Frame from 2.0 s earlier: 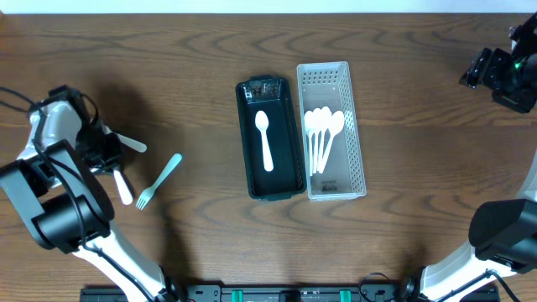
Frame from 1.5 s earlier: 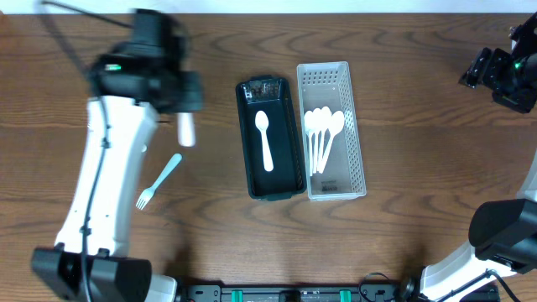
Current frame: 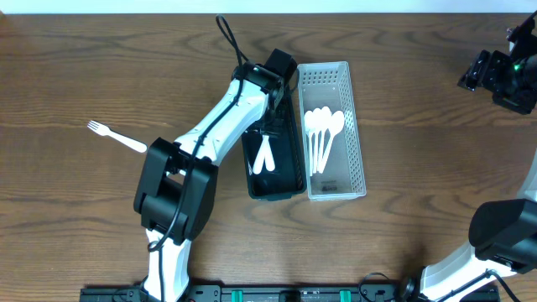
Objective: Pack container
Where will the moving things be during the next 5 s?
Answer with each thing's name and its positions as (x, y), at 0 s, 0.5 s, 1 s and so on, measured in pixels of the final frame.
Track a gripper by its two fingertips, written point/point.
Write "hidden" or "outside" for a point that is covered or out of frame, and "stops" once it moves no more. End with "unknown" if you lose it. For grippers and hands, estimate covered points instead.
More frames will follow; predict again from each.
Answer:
white plastic fork: (117, 137) (117, 137) (117, 137) (117, 137) (117, 137) (117, 137) (118, 136) (135, 135) (199, 128) (255, 127) (266, 139)
robot's left gripper: (256, 125)/(272, 128) (161, 76)/(192, 73) (83, 119)/(100, 96) (108, 139)/(122, 118) (102, 143)/(115, 121) (105, 139)/(114, 123) (113, 134)/(115, 130) (115, 117)/(117, 115) (212, 80)/(216, 80) (261, 114)/(264, 114) (267, 117)/(270, 117)
robot's right gripper: (460, 82)/(494, 99) (460, 83)/(494, 99) (460, 83)/(494, 100) (458, 89)/(492, 106) stops

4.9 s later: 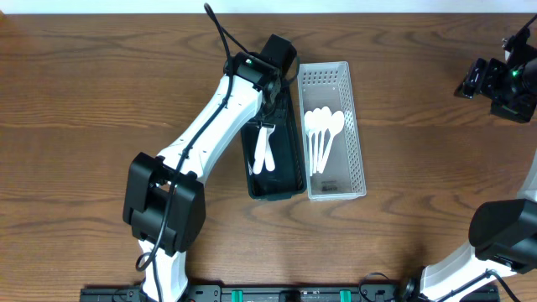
white plastic fork: (264, 136) (274, 151) (280, 159) stops
mint green plastic fork: hidden hidden hidden hidden (159, 181) (159, 181) (159, 181) (159, 181) (158, 181) (156, 179) (163, 155)
robot's left gripper: (267, 118)/(269, 118) (264, 122)/(274, 121) (253, 119)/(272, 120) (109, 103)/(144, 105) (116, 156)/(144, 163) (133, 182)/(162, 195) (137, 187)/(163, 201) (139, 186)/(157, 197) (141, 186)/(153, 194) (142, 185)/(150, 190) (146, 180)/(153, 184)

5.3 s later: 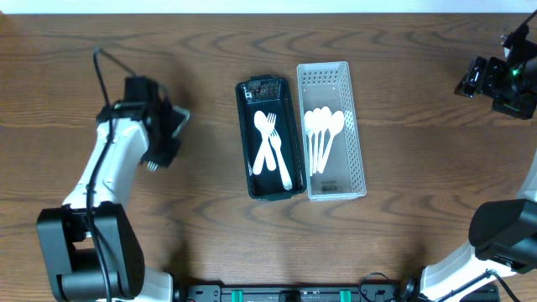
mint green plastic fork: (168, 141) hidden hidden hidden (273, 130) stops
robot's left gripper: (158, 146)/(165, 150) (239, 101)/(247, 103) (264, 121)/(272, 120) (266, 140)/(274, 139) (250, 133)/(281, 136) (175, 72)/(222, 69) (128, 75)/(174, 65) (114, 109)/(162, 95) (124, 166)/(171, 157) stops
robot's right gripper: (457, 90)/(493, 106) (457, 90)/(493, 106) (457, 91)/(492, 107) (456, 93)/(492, 109) (457, 79)/(494, 91) (359, 9)/outside (365, 26)/(410, 23) (388, 56)/(436, 58) (403, 120)/(451, 126) (395, 158)/(440, 163) (399, 183)/(445, 188)

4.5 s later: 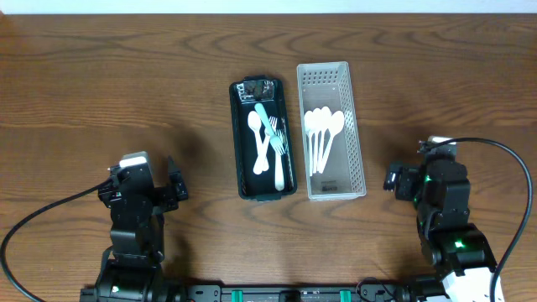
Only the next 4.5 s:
robot's left gripper: (121, 168)/(169, 159) (121, 168)/(169, 159) (121, 168)/(169, 159) (121, 168)/(169, 159) (121, 168)/(169, 159) (121, 169)/(169, 161) (136, 182)/(184, 182) (144, 170)/(191, 172) stops
robot's right gripper: (395, 158)/(440, 163) (399, 183)/(445, 188) (416, 175)/(466, 182) (396, 167)/(443, 169) stops

